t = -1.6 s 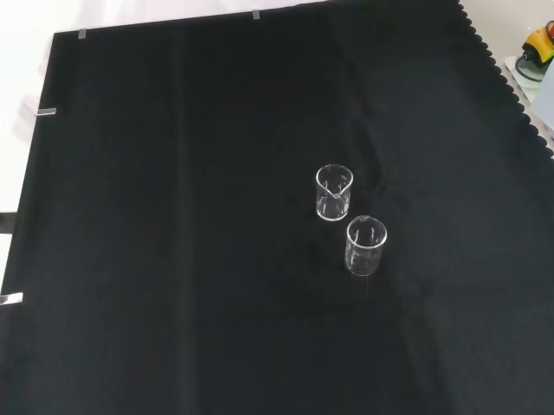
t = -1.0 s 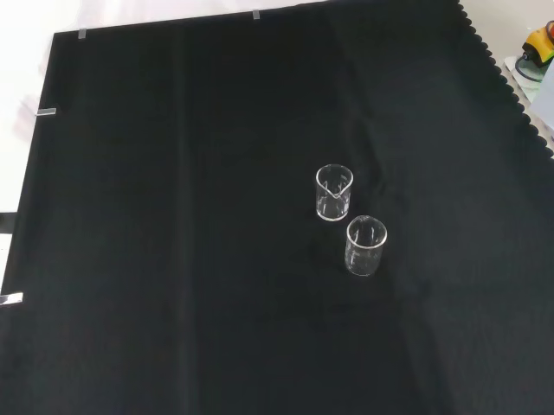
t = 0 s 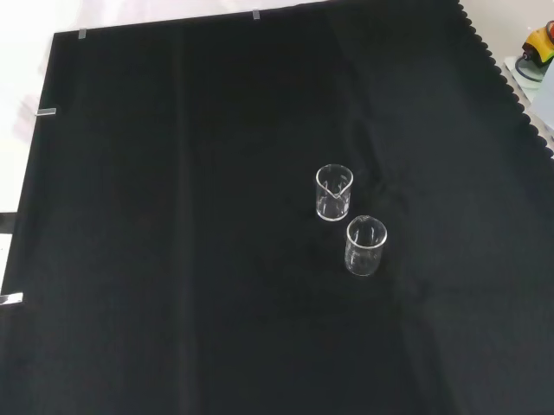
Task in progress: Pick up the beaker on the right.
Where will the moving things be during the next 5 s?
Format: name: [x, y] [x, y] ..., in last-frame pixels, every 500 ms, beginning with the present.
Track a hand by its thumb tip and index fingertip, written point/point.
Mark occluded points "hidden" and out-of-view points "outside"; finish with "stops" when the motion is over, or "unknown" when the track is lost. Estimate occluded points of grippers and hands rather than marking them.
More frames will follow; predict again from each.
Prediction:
white and black robot hand: outside outside outside outside [362, 23]/[311, 13] [351, 37]/[302, 28] [342, 53]/[293, 46] [336, 79]/[289, 76] [333, 101]/[287, 100] [335, 113]/[288, 114] [339, 124]/[290, 125]

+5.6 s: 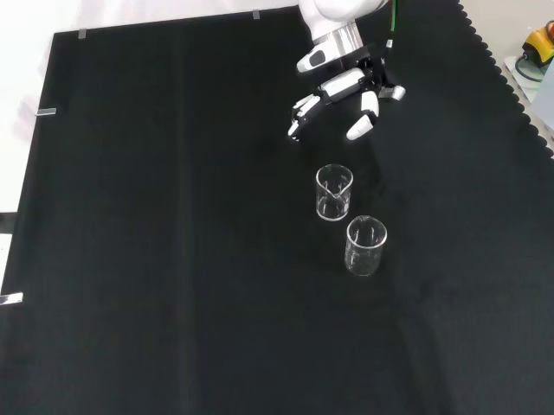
white and black robot hand: [349, 137]/[292, 137] [357, 142]/[292, 143] [362, 149]/[295, 150] [361, 154]/[297, 156] [359, 158]/[299, 162] [361, 162]/[301, 166] [363, 166]/[302, 169] [364, 169]/[303, 171] stops

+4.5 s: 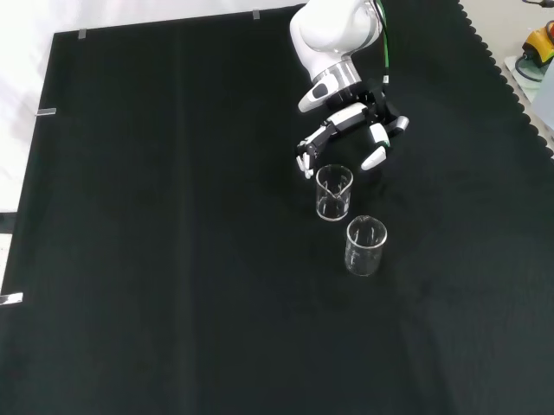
white and black robot hand: [363, 168]/[305, 170] [362, 172]/[304, 174] [361, 176]/[303, 178] [360, 179]/[302, 181] [360, 182]/[302, 184] [360, 185]/[302, 186] [360, 189]/[302, 190] [359, 189]/[302, 190] [358, 191]/[301, 191] stops

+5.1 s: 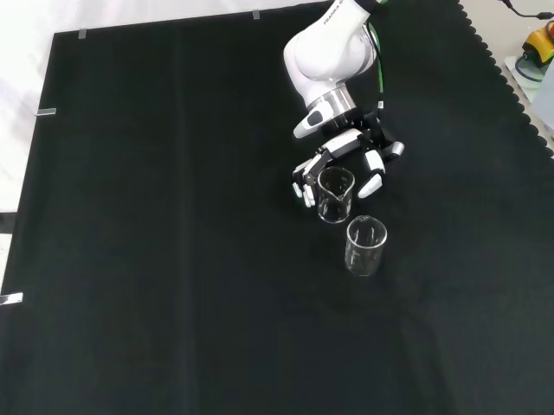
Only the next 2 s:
clear glass beaker: [335, 195] [338, 197] [346, 196] [347, 188] [350, 180]
white and black robot hand: [359, 196]/[302, 196] [357, 203]/[306, 202] [371, 204]/[322, 203] [373, 196]/[324, 196] [378, 188]/[327, 189]

